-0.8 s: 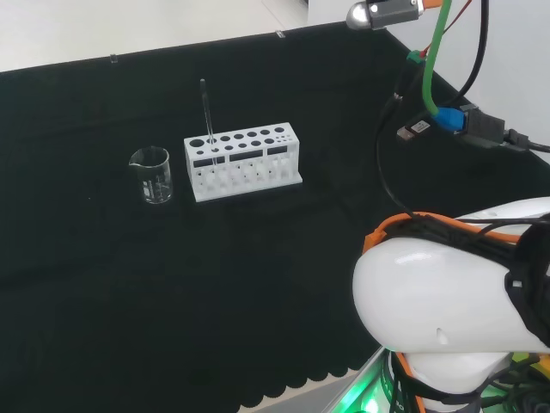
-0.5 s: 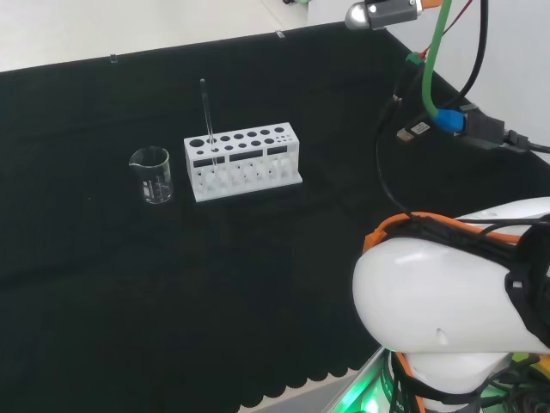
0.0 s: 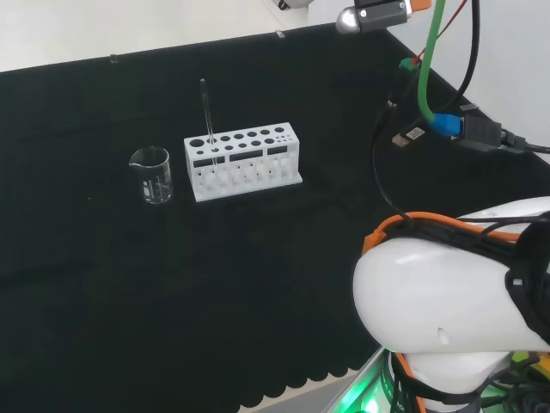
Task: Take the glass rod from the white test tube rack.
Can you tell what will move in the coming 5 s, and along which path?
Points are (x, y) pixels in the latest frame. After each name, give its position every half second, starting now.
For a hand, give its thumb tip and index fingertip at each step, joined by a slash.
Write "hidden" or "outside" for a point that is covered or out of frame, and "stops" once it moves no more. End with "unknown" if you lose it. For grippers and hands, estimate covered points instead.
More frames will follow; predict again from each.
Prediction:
five-fingered robot hand: (278, 2)/(277, 0) (263, 10)/(260, 0) (249, 21)/(245, 0) (241, 32)/(237, 0) (230, 47)/(227, 12) (218, 64)/(216, 26) (208, 80)/(207, 42) (202, 96)/(201, 59) (199, 99)/(197, 65) (200, 99)/(199, 69) (203, 100)/(202, 78)

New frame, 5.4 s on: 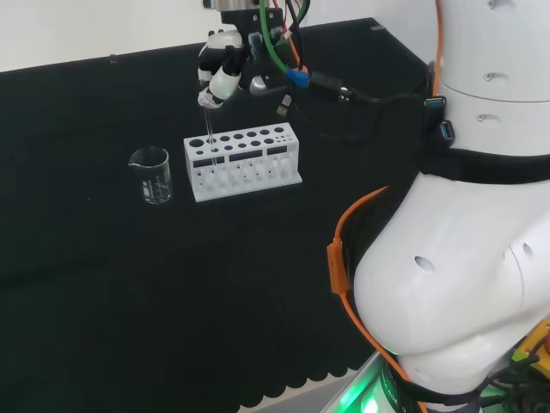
clear glass rod: (210, 127) (210, 127) (210, 127) (210, 127) (210, 126) (211, 121) (210, 112) (209, 100) (207, 90) (198, 87) (186, 86)
five-fingered robot hand: (205, 102)/(205, 84) (203, 102)/(202, 86) (202, 102)/(200, 87) (202, 102)/(197, 88) (203, 98)/(197, 86) (205, 89)/(199, 77) (204, 77)/(199, 63) (202, 64)/(196, 49) (200, 52)/(194, 37) (191, 47)/(184, 29) (182, 45)/(174, 26)

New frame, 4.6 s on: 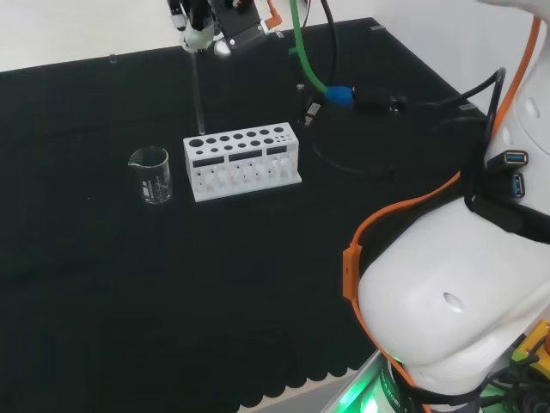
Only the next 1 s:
clear glass rod: (196, 86) (184, 86) (189, 89)

